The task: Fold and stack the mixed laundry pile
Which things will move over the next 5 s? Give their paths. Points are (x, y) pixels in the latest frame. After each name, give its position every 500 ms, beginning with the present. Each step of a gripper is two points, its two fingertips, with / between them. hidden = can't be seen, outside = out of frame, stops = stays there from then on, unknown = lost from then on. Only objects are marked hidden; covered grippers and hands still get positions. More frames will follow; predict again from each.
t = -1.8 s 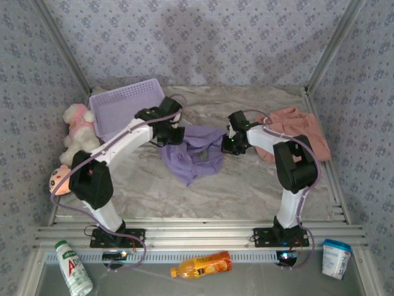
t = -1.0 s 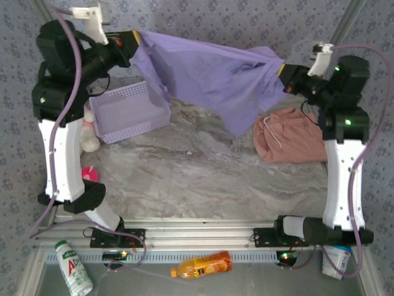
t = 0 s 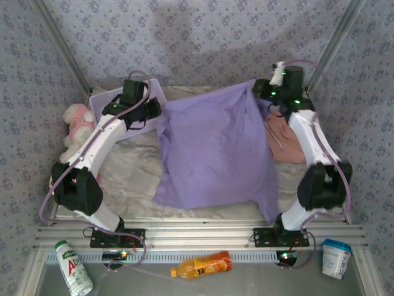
purple t-shirt: (215, 151) (211, 159) (210, 160) (197, 163) (189, 166) (190, 170) (191, 171) (193, 173) (197, 178) stops
robot's left gripper: (157, 108)/(158, 108) (137, 135)/(156, 127) (175, 157)/(177, 156) (140, 169)/(143, 167) (156, 154)/(163, 152) (159, 168)/(166, 166) (149, 145)/(163, 141) (140, 162)/(154, 162) (143, 170)/(157, 169) (145, 157)/(159, 156) (144, 162)/(162, 160)
robot's right gripper: (255, 84)/(258, 85) (238, 95)/(253, 100) (250, 134)/(265, 139) (252, 147)/(262, 150) (237, 155)/(242, 156) (253, 179)/(258, 180) (233, 135)/(240, 137) (228, 144)/(234, 145) (249, 170)/(256, 172) (229, 126)/(236, 129) (222, 122)/(228, 127)

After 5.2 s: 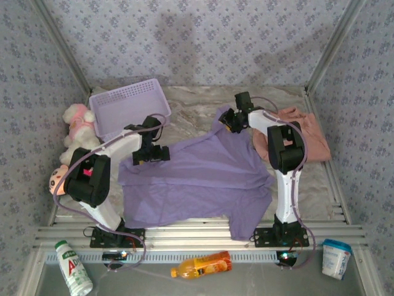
purple t-shirt: (197, 178) (197, 177) (198, 175) (198, 175) (198, 175) (197, 174) (197, 174) (196, 173) (197, 169) (198, 165) (197, 162)
robot's left gripper: (144, 163)/(164, 160) (143, 163)/(164, 160) (140, 162)/(161, 158) (132, 167)/(147, 165) (135, 172)/(142, 171) (136, 160)/(136, 160) (112, 149)/(129, 143) (153, 156)/(153, 156) (152, 139)/(155, 138) (142, 135)/(160, 129) (149, 155)/(152, 154)
robot's right gripper: (221, 121)/(226, 126) (223, 121)/(223, 122) (202, 100)/(206, 104) (231, 125)/(237, 129) (234, 140)/(240, 144) (238, 140)/(244, 144) (238, 140)/(244, 144) (232, 140)/(239, 143) (230, 114)/(236, 118) (233, 115)/(240, 118) (228, 145)/(235, 147)

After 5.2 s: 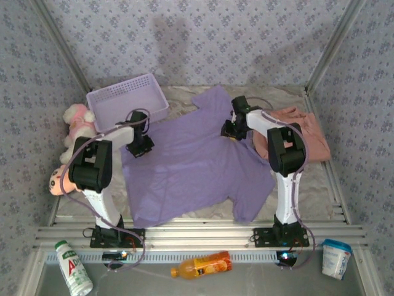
purple t-shirt: (196, 160) (194, 152) (194, 152) (194, 152) (194, 151) (193, 149) (193, 148) (193, 148) (193, 148) stops
robot's left gripper: (145, 153)/(147, 152) (132, 142)/(147, 136) (151, 144)/(163, 141) (160, 169)/(160, 169) (152, 160)/(152, 160) (153, 159)/(153, 159) (153, 159)/(153, 159) (153, 159)/(153, 159) (152, 160)/(154, 160) (144, 157)/(157, 152) (142, 156)/(155, 151)
robot's right gripper: (224, 136)/(231, 138) (221, 123)/(231, 127) (236, 137)/(248, 141) (256, 178)/(267, 183) (259, 188)/(260, 189) (255, 175)/(255, 175) (240, 170)/(249, 173) (242, 195)/(251, 198) (241, 187)/(241, 187) (220, 182)/(231, 185) (252, 195)/(254, 197)

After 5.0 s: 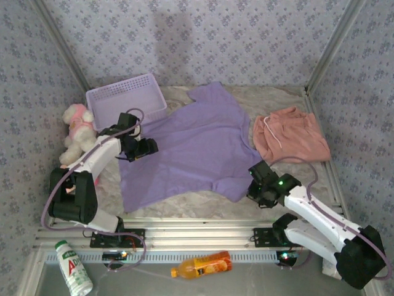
robot's left gripper: (142, 156)/(155, 151) (141, 160)/(154, 155) (141, 160)/(154, 155) (140, 166)/(153, 160) (140, 165)/(154, 160) (127, 167)/(145, 156) (123, 179)/(141, 166) (118, 187)/(135, 172) (124, 207)/(136, 192) (139, 212)/(149, 206) (146, 216)/(155, 214)
robot's right gripper: (252, 196)/(254, 197) (242, 186)/(249, 190) (236, 178)/(240, 181) (250, 191)/(251, 191) (256, 199)/(267, 204) (256, 203)/(265, 207) (249, 205)/(259, 210) (256, 201)/(256, 201) (271, 186)/(271, 186) (264, 186)/(264, 186) (262, 185)/(263, 185)

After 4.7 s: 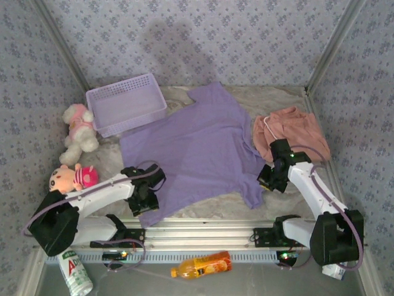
purple t-shirt: (193, 153) (193, 153) (195, 147) (197, 138) (194, 138) (194, 138) (194, 138) (194, 139) (194, 139) (194, 139) (192, 146)
robot's left gripper: (142, 213)/(152, 210) (150, 214)/(153, 213) (145, 200)/(145, 199) (138, 169)/(138, 169) (123, 157)/(141, 146) (138, 183)/(148, 176) (132, 184)/(137, 173) (132, 181)/(134, 178) (121, 188)/(127, 182) (164, 164)/(164, 164) (162, 174)/(162, 174)
robot's right gripper: (263, 186)/(264, 186) (262, 184)/(263, 184) (263, 179)/(263, 179) (253, 127)/(253, 127) (236, 113)/(245, 121) (252, 153)/(261, 160) (249, 150)/(257, 159) (255, 156)/(256, 157) (255, 152)/(263, 157) (242, 152)/(251, 155) (245, 160)/(253, 163)

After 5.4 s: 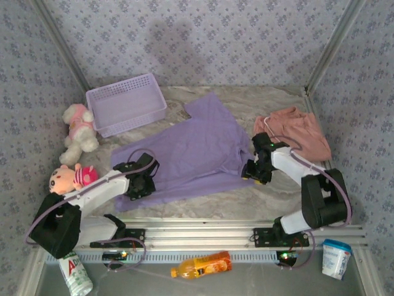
purple t-shirt: (188, 158) (188, 158) (188, 158) (188, 158) (188, 158) (188, 158) (188, 158) (188, 158) (198, 160) stops
robot's left gripper: (145, 192)/(146, 192) (155, 173)/(160, 171) (157, 171)/(162, 169) (149, 173)/(170, 166) (151, 173)/(171, 166) (150, 174)/(170, 166) (152, 176)/(172, 171) (166, 185)/(173, 185) (164, 189)/(179, 188) (153, 204)/(154, 204) (135, 194)/(135, 194)
robot's right gripper: (245, 178)/(255, 181) (235, 164)/(244, 168) (231, 157)/(231, 157) (226, 157)/(236, 160) (233, 171)/(238, 173) (230, 156)/(230, 156) (215, 131)/(224, 133) (240, 174)/(247, 176) (259, 172)/(265, 176) (259, 167)/(265, 171) (258, 168)/(264, 171)

